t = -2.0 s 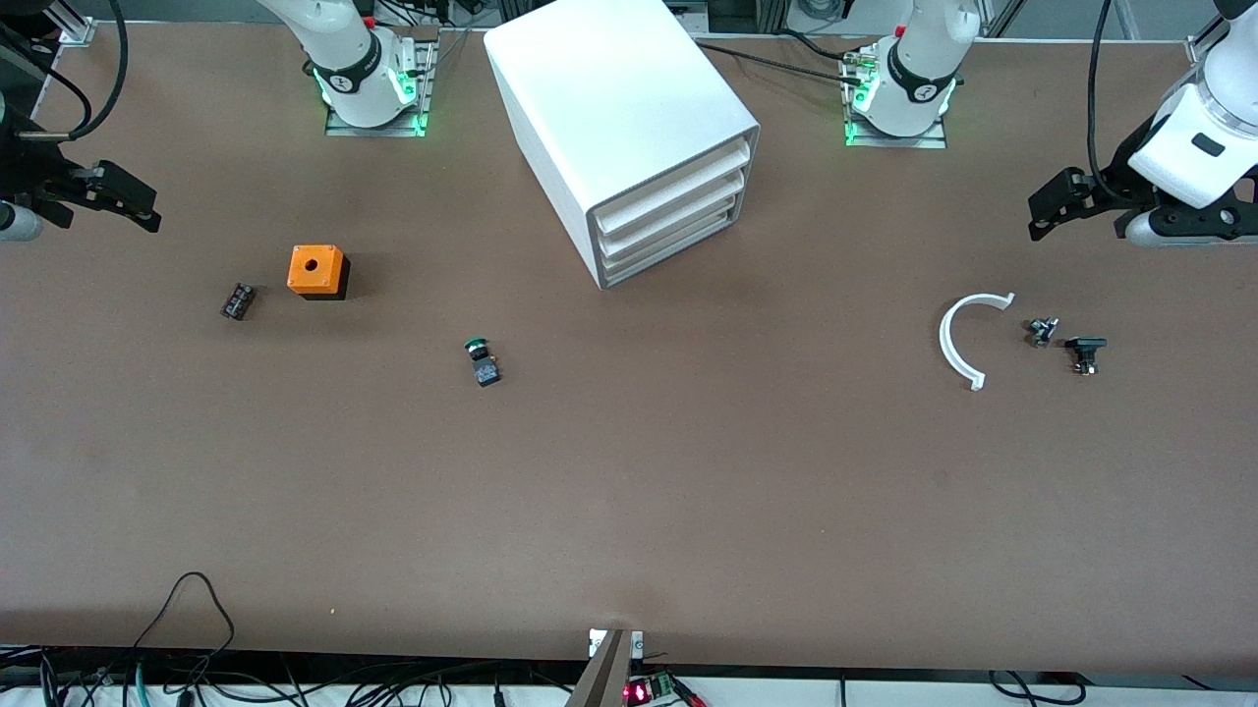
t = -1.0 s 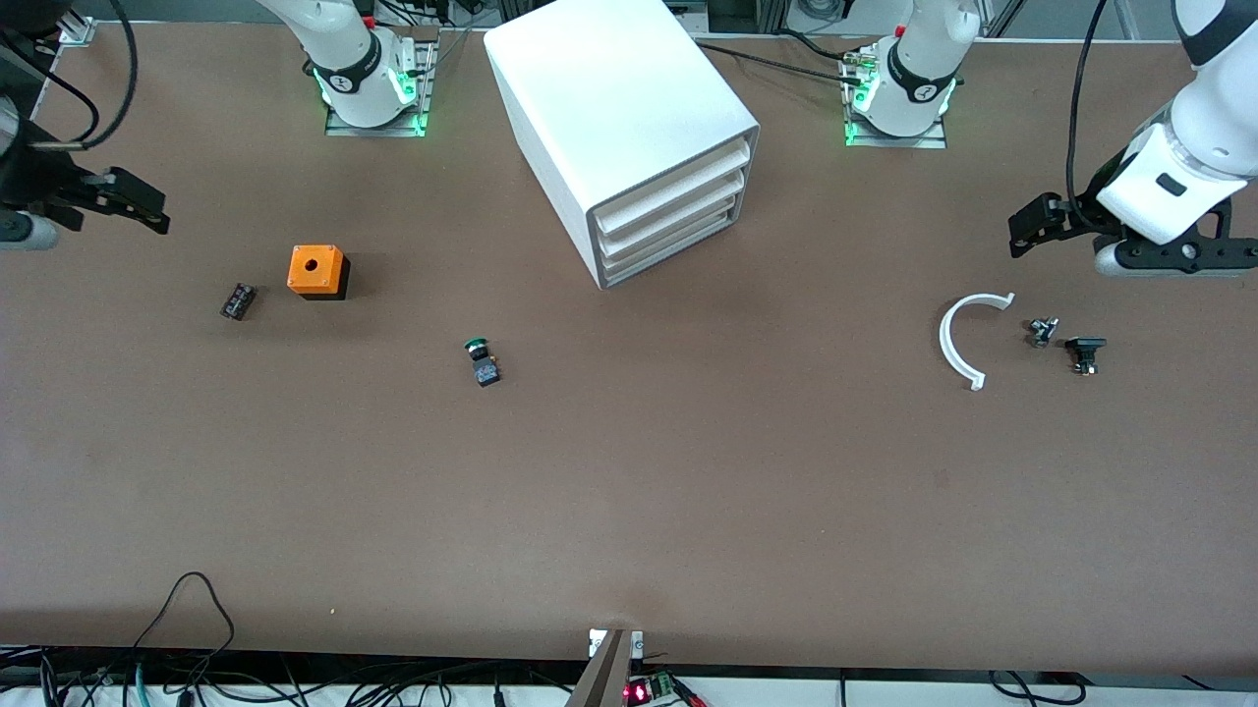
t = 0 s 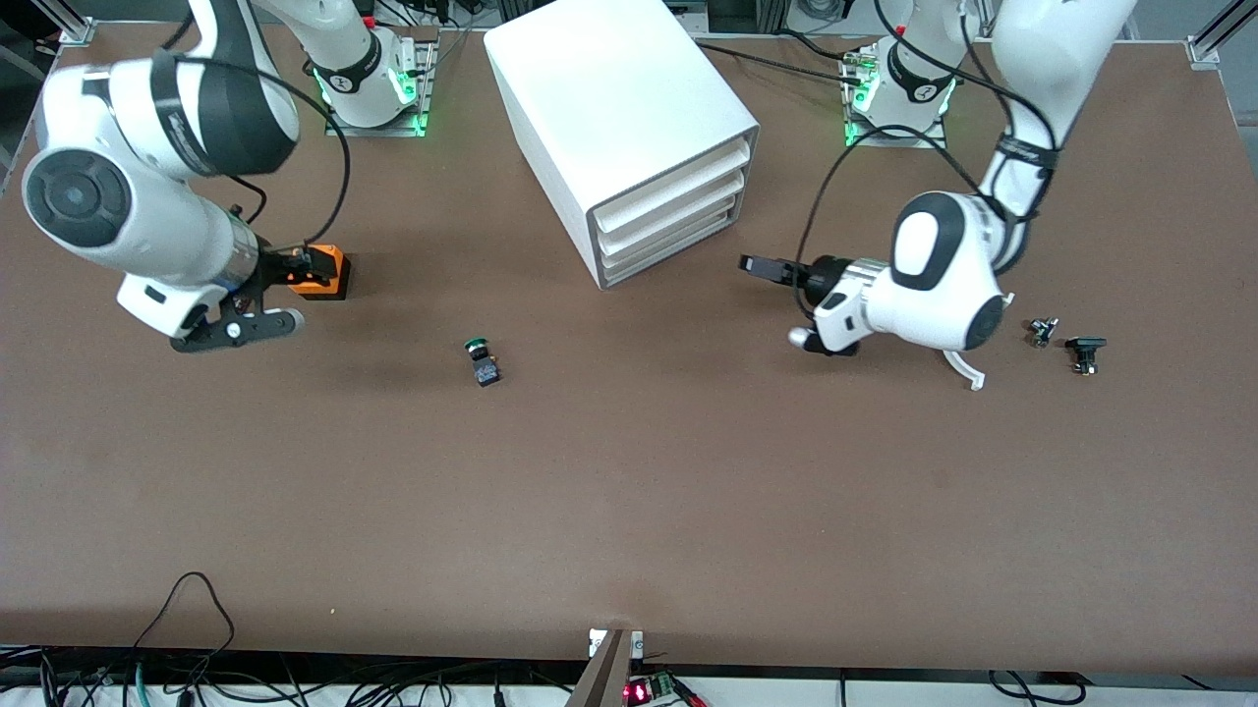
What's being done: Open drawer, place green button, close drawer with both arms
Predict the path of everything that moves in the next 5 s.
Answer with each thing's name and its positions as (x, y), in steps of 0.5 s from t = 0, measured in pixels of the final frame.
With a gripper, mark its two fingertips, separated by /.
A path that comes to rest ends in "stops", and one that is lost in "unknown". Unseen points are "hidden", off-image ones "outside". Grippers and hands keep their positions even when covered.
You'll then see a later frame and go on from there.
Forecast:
white drawer: (641, 200) (641, 200) (641, 200) (646, 206) (694, 262) stops
robot's left gripper: (739, 260)/(776, 268) (697, 227)/(726, 240) (682, 215)/(707, 227) (688, 220)/(698, 224) (740, 290)/(750, 293) (808, 339)/(840, 351) (975, 315)/(1029, 341) (1090, 269)/(1171, 286) (1097, 263)/(1180, 271) stops
robot's right gripper: (255, 293)/(323, 282) (335, 343)/(396, 328) (413, 367)/(467, 349) (440, 386)/(489, 369) (455, 385)/(503, 369) (462, 385)/(511, 369) (471, 384)/(503, 373) (471, 383)/(494, 378) (472, 382)/(493, 377) (470, 384)/(493, 379) (531, 359)/(555, 345)

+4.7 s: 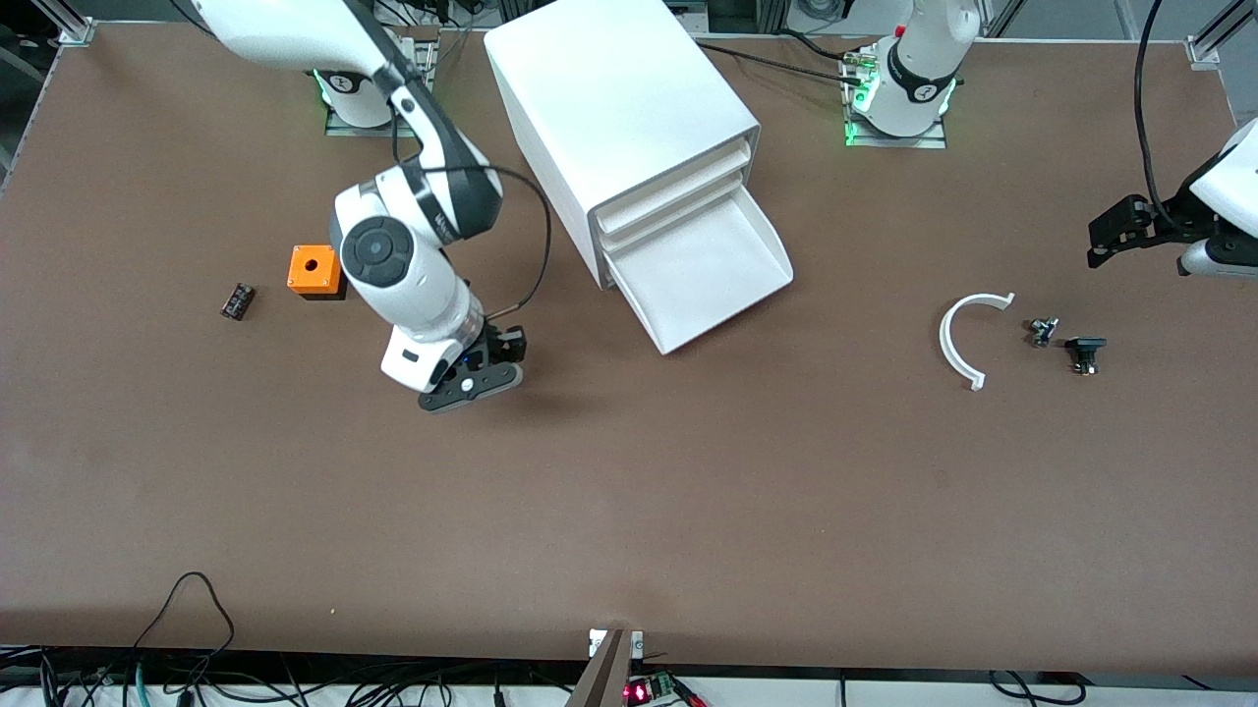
green push button: hidden hidden hidden (670, 288) (681, 268) (689, 262) stops
white drawer: (696, 267) (696, 267) (696, 267) (696, 267) (696, 267) (696, 267) (696, 267) (696, 267) (696, 267) (696, 267) (679, 244)
robot's left gripper: (1091, 262)/(1174, 270) (1091, 262)/(1174, 270) (1090, 262)/(1173, 270) (1087, 262)/(1170, 270) (1084, 262)/(1167, 270) (1077, 265)/(1160, 273) (1072, 266)/(1155, 274) (1028, 308)/(1105, 311) (838, 368)/(896, 357) (735, 367)/(782, 348) (690, 320)/(737, 307)
robot's right gripper: (486, 379)/(510, 371) (558, 352)/(580, 333) (665, 315)/(677, 290) (701, 299)/(704, 275) (704, 281)/(700, 259) (713, 268)/(709, 247) (724, 280)/(719, 248) (664, 302)/(676, 244) (485, 388)/(534, 339) (382, 337)/(453, 333) (194, 323)/(273, 341)

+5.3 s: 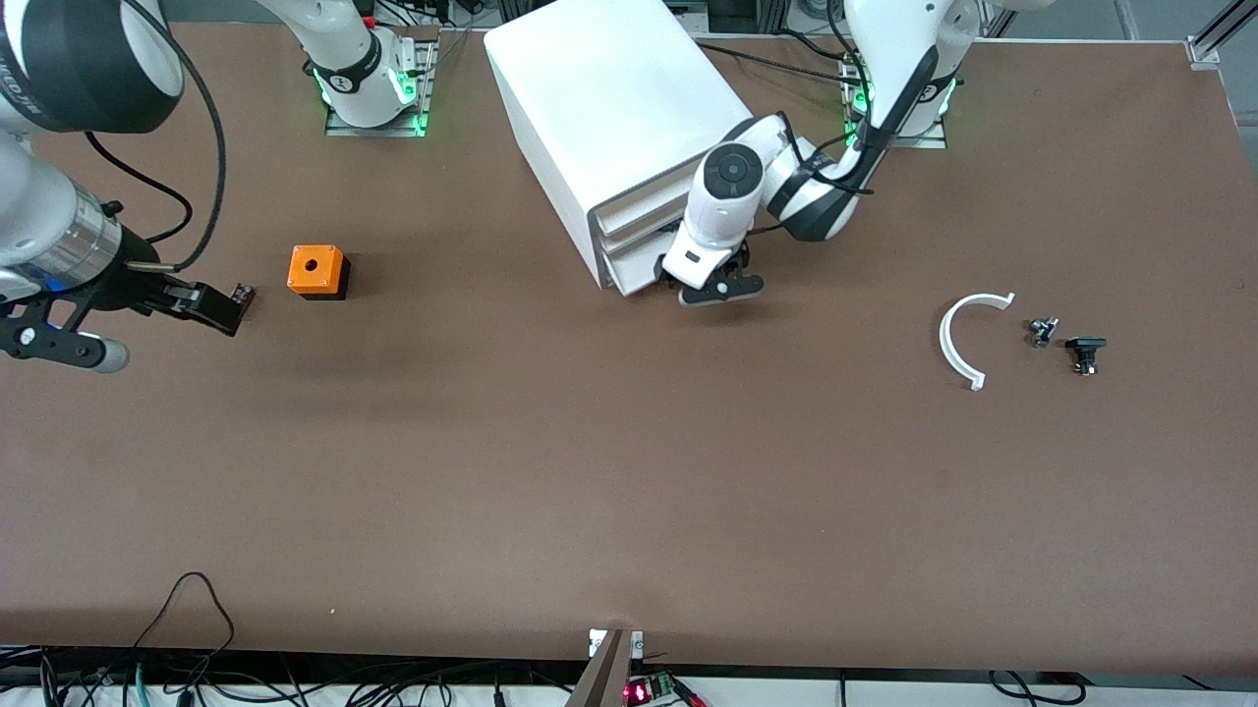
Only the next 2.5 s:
robot's left gripper: (669, 282)/(718, 273) (659, 262)/(708, 256) (783, 347)/(834, 327) (963, 275)/(1036, 266) (1048, 219)/(1131, 219) (1053, 220)/(1138, 225)
robot's right gripper: (154, 309)/(230, 328) (102, 297)/(175, 310) (99, 292)/(173, 303) (102, 272)/(176, 279) (97, 260)/(172, 266) (98, 261)/(172, 267)

